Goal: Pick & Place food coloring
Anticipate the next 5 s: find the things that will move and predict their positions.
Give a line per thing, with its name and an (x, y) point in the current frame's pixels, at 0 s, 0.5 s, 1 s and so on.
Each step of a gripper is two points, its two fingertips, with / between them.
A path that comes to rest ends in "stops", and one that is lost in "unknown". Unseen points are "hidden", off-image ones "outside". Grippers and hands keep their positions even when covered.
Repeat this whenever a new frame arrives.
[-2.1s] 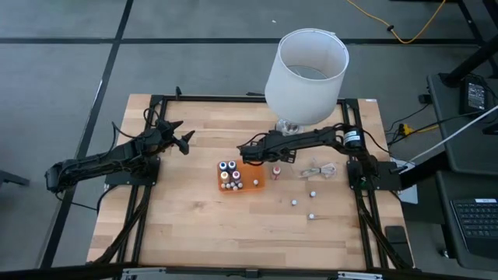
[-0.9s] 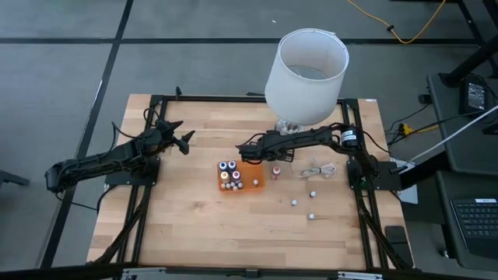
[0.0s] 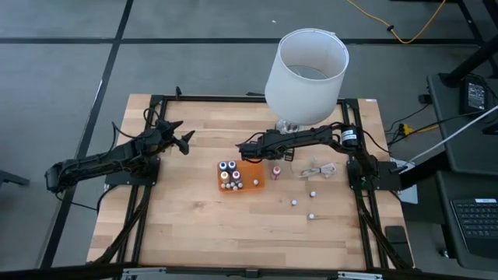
robot's right gripper: (270, 151)/(274, 152) (267, 142)/(270, 142) (250, 150)/(253, 149) (246, 172)/(249, 170) (244, 182)/(247, 179) (243, 185)/(246, 182) (243, 186)/(245, 183) (243, 185)/(245, 182) (243, 187)/(246, 183) (245, 185)/(248, 180) (249, 186)/(254, 179)

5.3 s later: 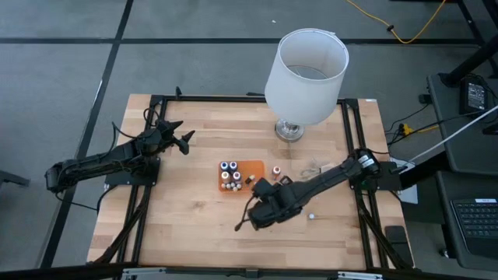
robot's right gripper: (260, 201)/(269, 193) (276, 204)/(286, 198) (287, 205)/(298, 200) (289, 206)/(299, 202) (290, 205)/(296, 201) (291, 204)/(293, 203) (272, 200)/(274, 198) (260, 182)/(261, 180) (257, 183)/(259, 181) (252, 182)/(253, 180) (252, 185)/(253, 183)

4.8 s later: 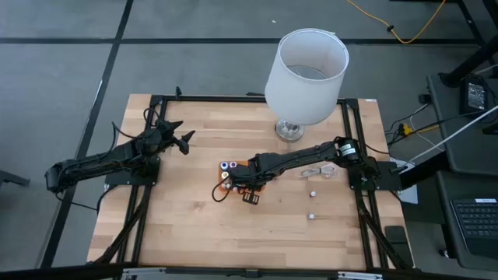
robot's right gripper: (252, 184)/(253, 181) (252, 186)/(253, 183) (252, 188)/(254, 182) (247, 181)/(250, 174) (263, 186)/(272, 176) (295, 190)/(306, 184) (305, 195)/(316, 190) (308, 195)/(317, 191) (311, 194)/(314, 192) (304, 195)/(307, 194) (292, 191)/(295, 189)

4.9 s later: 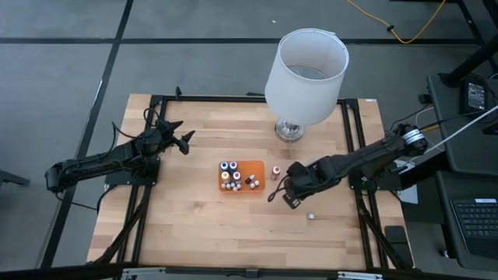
robot's right gripper: (296, 192)/(298, 191) (270, 181)/(272, 178) (257, 174)/(259, 171) (256, 177)/(258, 174) (256, 179)/(258, 175) (252, 178)/(256, 172) (253, 180)/(261, 171) (269, 196)/(281, 186) (295, 208)/(308, 200) (303, 219)/(316, 212) (305, 218)/(314, 213)

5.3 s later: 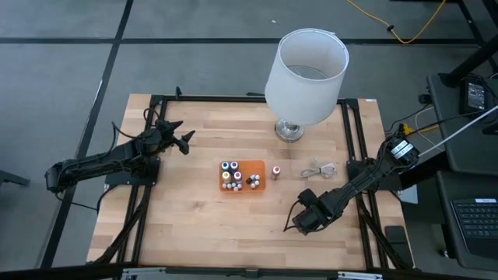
robot's right gripper: (306, 217)/(313, 213) (308, 218)/(312, 216) (308, 219)/(311, 217) (293, 206)/(297, 203) (277, 188)/(280, 185) (255, 176)/(258, 172) (252, 172)/(255, 168) stops

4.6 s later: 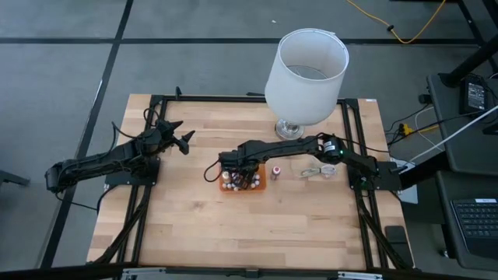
robot's right gripper: (248, 173)/(250, 169) (252, 171)/(255, 168) (253, 173)/(255, 169) (253, 172)/(256, 168) (253, 173)/(257, 168) (253, 167)/(258, 161) (262, 166)/(271, 158) (273, 169)/(282, 162) (272, 172)/(281, 165) stops

